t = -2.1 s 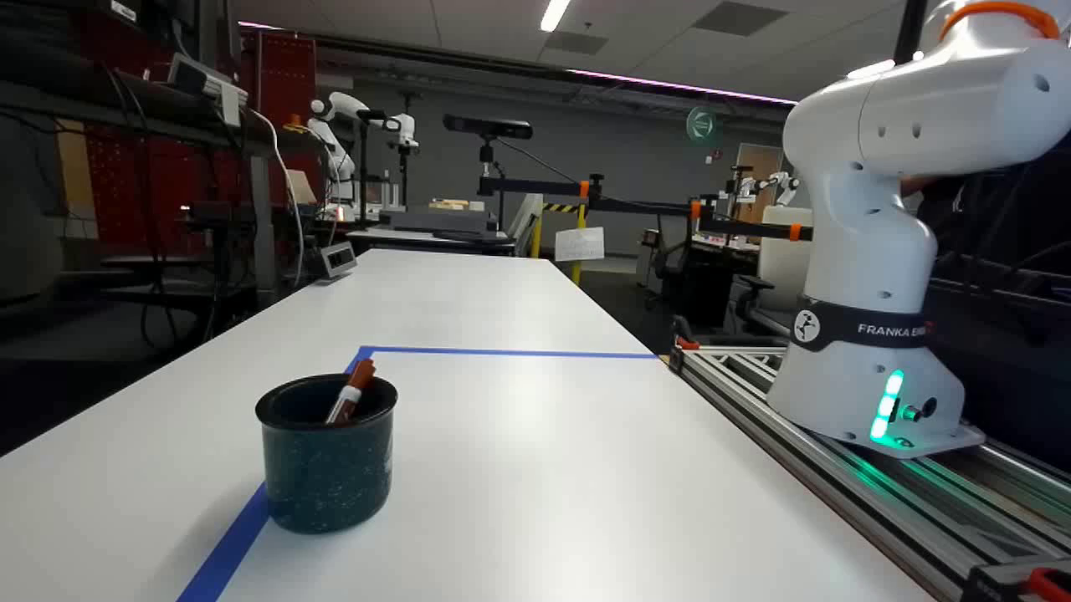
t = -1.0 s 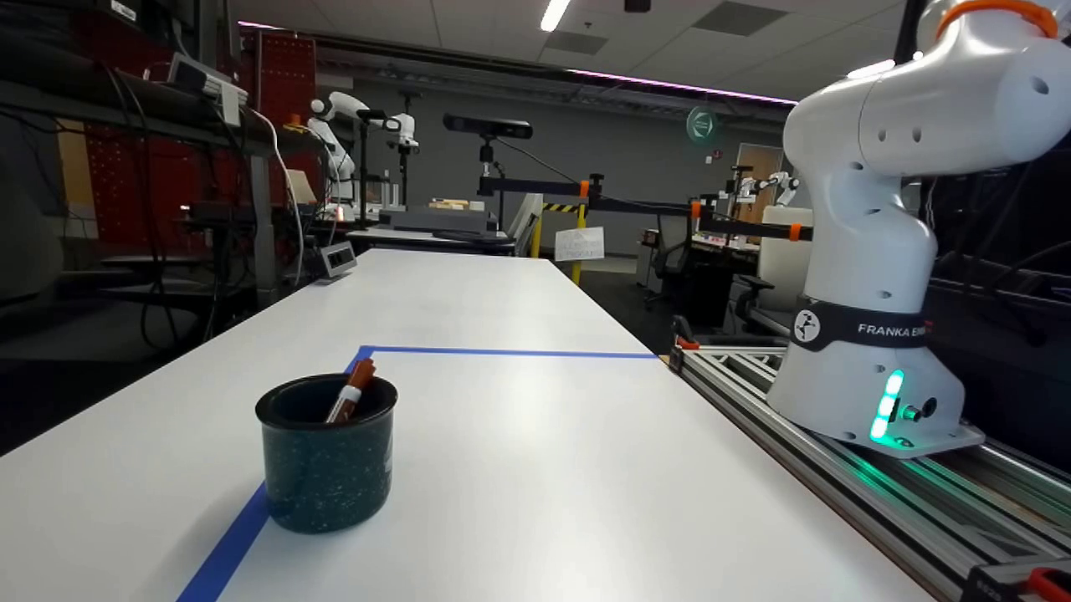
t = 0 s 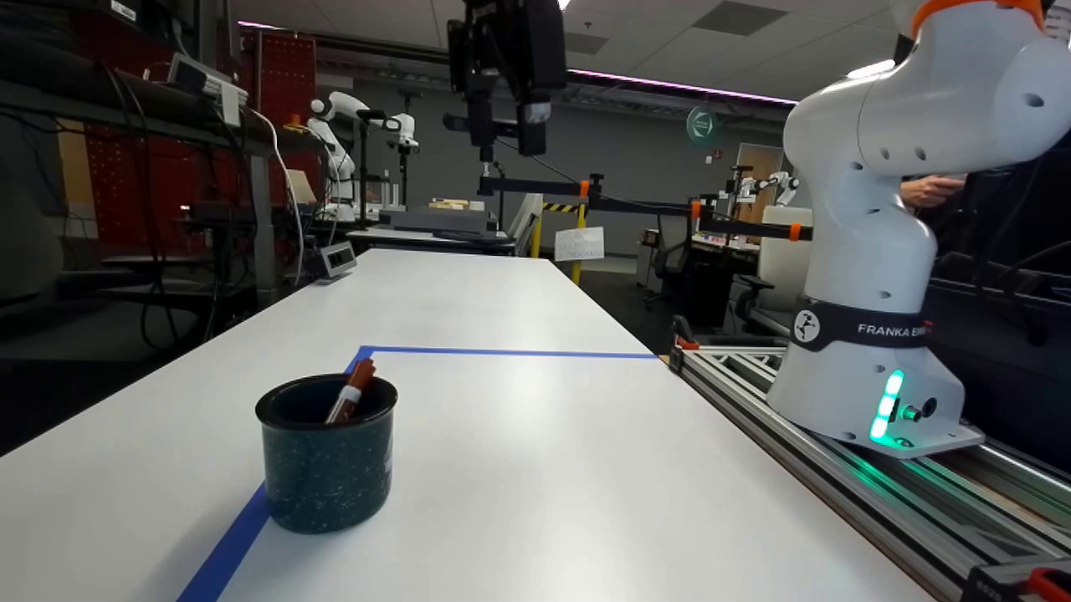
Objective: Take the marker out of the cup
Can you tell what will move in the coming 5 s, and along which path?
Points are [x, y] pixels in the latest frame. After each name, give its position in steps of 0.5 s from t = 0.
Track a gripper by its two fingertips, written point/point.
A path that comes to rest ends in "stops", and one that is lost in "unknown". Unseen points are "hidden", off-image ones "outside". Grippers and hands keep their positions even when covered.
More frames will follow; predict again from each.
gripper: [482, 147]/[528, 157] [437, 200]/[478, 223] [429, 213]/[469, 237] [418, 239]/[458, 266] [386, 272]/[430, 300] [363, 295]/[410, 324] [346, 317]/[400, 347] [329, 336]/[388, 364] [332, 361]/[368, 378] [330, 371]/[359, 384] [331, 382]/[358, 393]

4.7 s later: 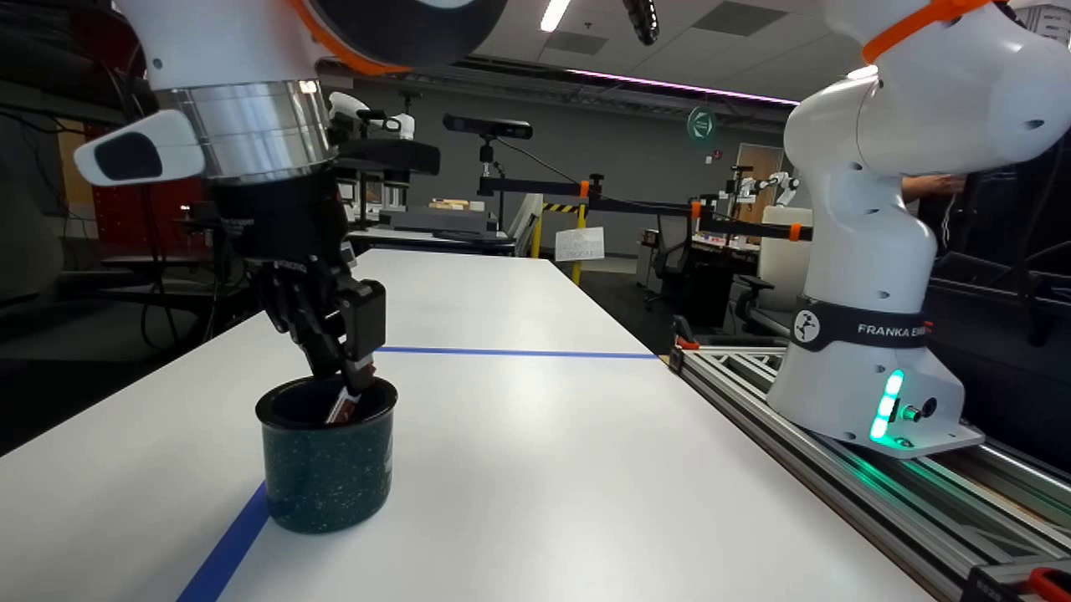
marker with red-brown cap: [330, 420] [330, 418] [325, 415] [319, 411] [314, 398] [310, 327] [331, 297] [361, 323] [385, 368] [391, 395] [399, 412]
gripper: [329, 374]/[361, 387] [333, 387]/[356, 396] [330, 393]/[357, 403] [339, 400]/[353, 406] [325, 377]/[340, 382] [320, 307]/[334, 312] [342, 273]/[352, 280] [375, 310]/[379, 319] [400, 356]/[402, 364] [407, 389]/[407, 397] [408, 383]/[411, 406]

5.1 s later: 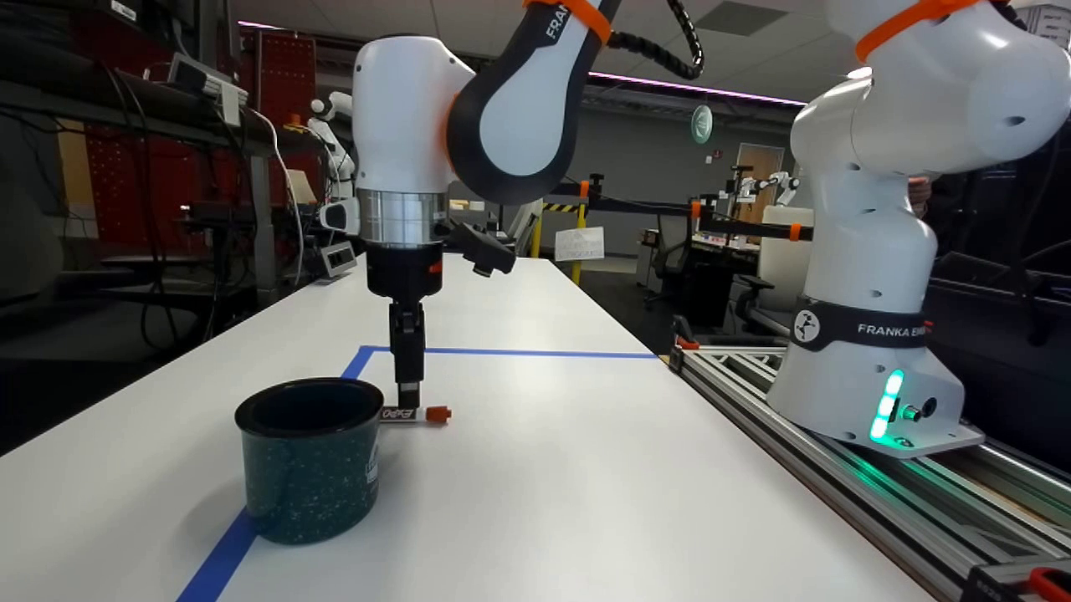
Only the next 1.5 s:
marker with red-brown cap: [400, 415] [403, 402] [406, 390] [411, 377]
gripper: [407, 381]/[410, 406] [414, 319]/[421, 351] [411, 255]/[400, 287] [412, 258]/[399, 290]

